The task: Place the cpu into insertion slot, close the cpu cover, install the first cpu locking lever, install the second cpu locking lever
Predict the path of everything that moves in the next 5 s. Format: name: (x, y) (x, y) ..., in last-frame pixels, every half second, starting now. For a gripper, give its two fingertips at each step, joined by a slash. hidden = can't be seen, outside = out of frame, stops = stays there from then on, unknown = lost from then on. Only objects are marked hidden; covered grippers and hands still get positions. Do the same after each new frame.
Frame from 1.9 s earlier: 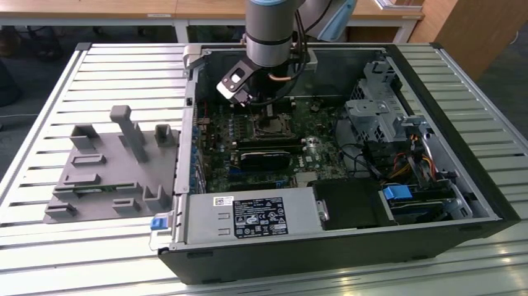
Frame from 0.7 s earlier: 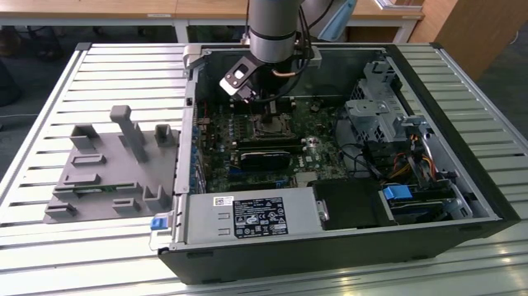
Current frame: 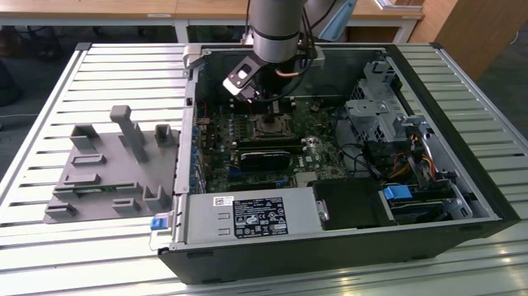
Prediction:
gripper: (272, 137)/(272, 136) (274, 136)/(274, 136) (275, 136)/(275, 136) (275, 136)/(275, 136) (275, 136)/(275, 136) (275, 135)/(275, 135) (275, 133)/(275, 133) (275, 129)/(275, 129) (275, 125)/(275, 125) stops

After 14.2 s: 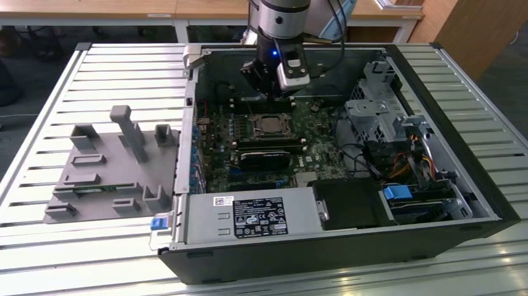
gripper: (272, 122)/(272, 122) (272, 122)/(272, 122) (272, 122)/(272, 122) (272, 122)/(271, 122) (271, 122)/(271, 123) (271, 123)/(271, 123) (271, 123)/(271, 123) (268, 123)/(267, 123) (263, 123)/(262, 123) (260, 123)/(259, 123) (255, 123)/(255, 123)

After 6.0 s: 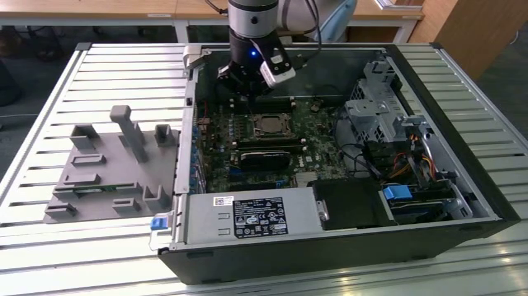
gripper: (252, 124)/(252, 124) (248, 124)/(248, 124) (245, 124)/(244, 124) (243, 123)/(243, 123) (241, 123)/(241, 123) (240, 122)/(240, 122) (240, 119)/(239, 120) stops

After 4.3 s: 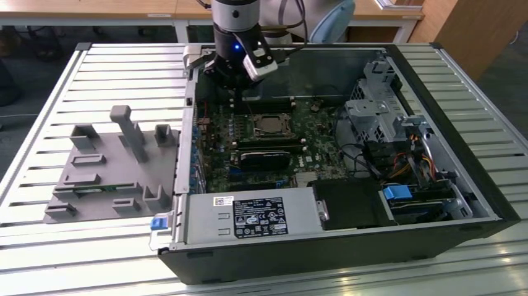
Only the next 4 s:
metal CPU locking lever: (250, 107) (251, 106) (253, 106) (254, 105) (256, 105) (258, 105) (260, 106) stops
gripper: (240, 118)/(239, 118) (241, 117)/(241, 117) (245, 117)/(244, 117) (249, 116)/(249, 116) (253, 116)/(253, 116) (258, 116)/(257, 116) stops

